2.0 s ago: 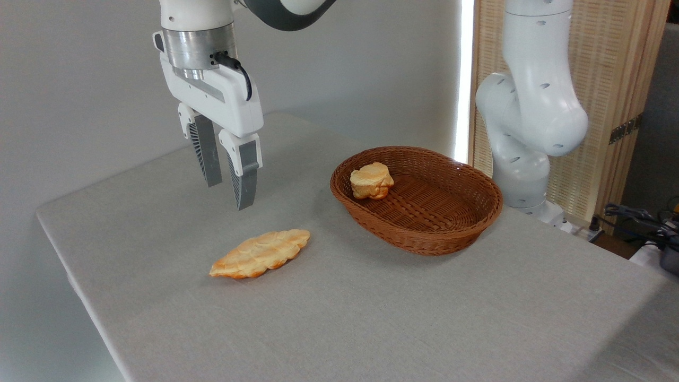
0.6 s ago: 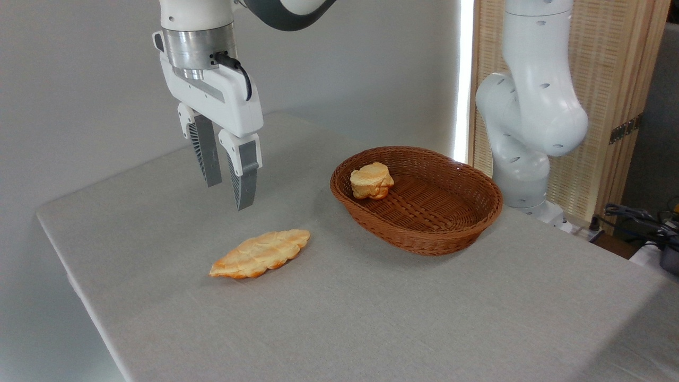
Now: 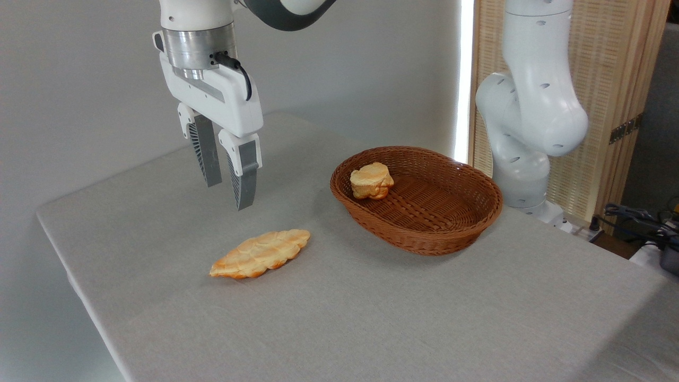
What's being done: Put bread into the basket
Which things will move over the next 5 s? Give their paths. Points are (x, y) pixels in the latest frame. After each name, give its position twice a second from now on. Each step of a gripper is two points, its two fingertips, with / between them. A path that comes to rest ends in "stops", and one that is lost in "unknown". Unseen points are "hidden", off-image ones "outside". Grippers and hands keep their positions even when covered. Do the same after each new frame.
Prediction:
robot gripper: (214, 185)/(244, 208) (214, 185)/(244, 208) (224, 195)/(256, 219) (237, 229)/(266, 252) (243, 243)/(266, 266) stops

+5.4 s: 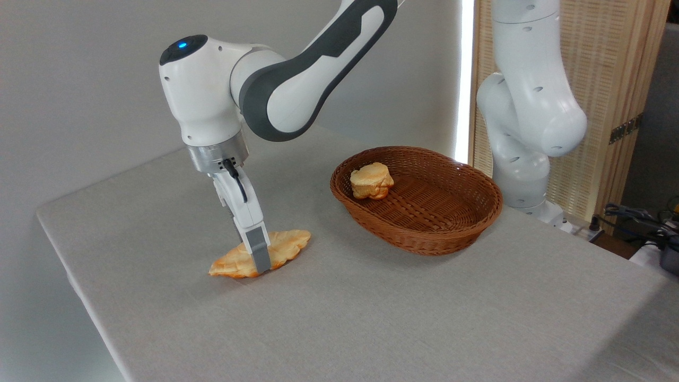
long golden bread: (260, 254) (260, 254) (257, 247) (267, 220) (302, 177) (335, 163) (366, 167) (392, 170) (401, 173) (402, 179) (403, 186)
robot gripper: (246, 247)/(264, 271) (247, 248)/(262, 267) (246, 241)/(257, 258) (255, 214)/(269, 229) (287, 172)/(308, 187) (320, 158)/(343, 172) (352, 163)/(376, 175) (379, 169)/(403, 178) (386, 175)/(408, 184) (354, 173)/(378, 186) (321, 172)/(348, 189)

